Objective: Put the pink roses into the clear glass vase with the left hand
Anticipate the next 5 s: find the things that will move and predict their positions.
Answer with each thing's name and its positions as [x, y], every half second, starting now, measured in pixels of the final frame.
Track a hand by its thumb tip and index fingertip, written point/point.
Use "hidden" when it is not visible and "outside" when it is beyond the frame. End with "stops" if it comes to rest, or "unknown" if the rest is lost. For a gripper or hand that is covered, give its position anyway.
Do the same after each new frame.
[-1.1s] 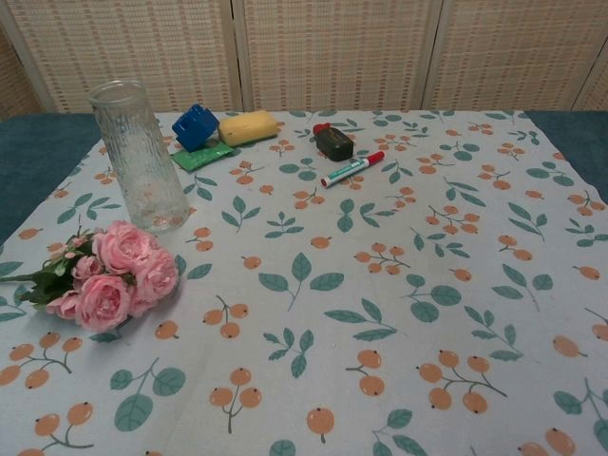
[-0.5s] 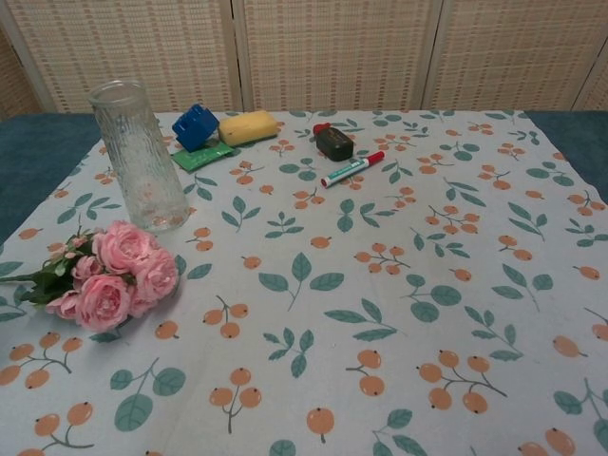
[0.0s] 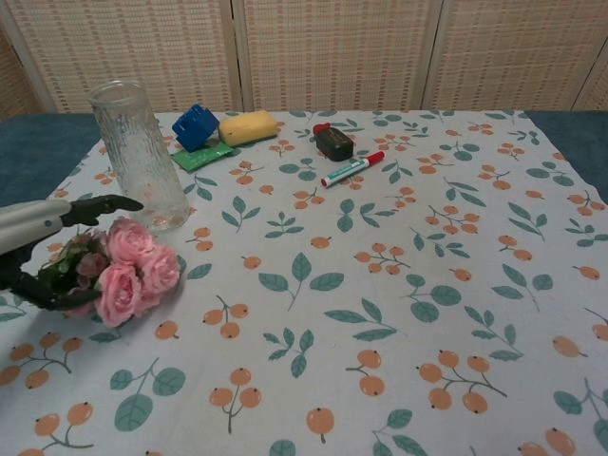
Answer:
pink rose bouquet: [105, 273] [103, 274] [82, 241] [56, 142] [40, 33] [124, 29] [130, 31] [128, 29] [124, 33] [120, 40] [117, 44]
left robot hand: [100, 294]/[143, 206] [112, 298]/[148, 230] [98, 247]/[119, 208] [80, 185]/[93, 149] outside outside outside outside outside [120, 28]/[106, 4] [101, 85]/[74, 13]

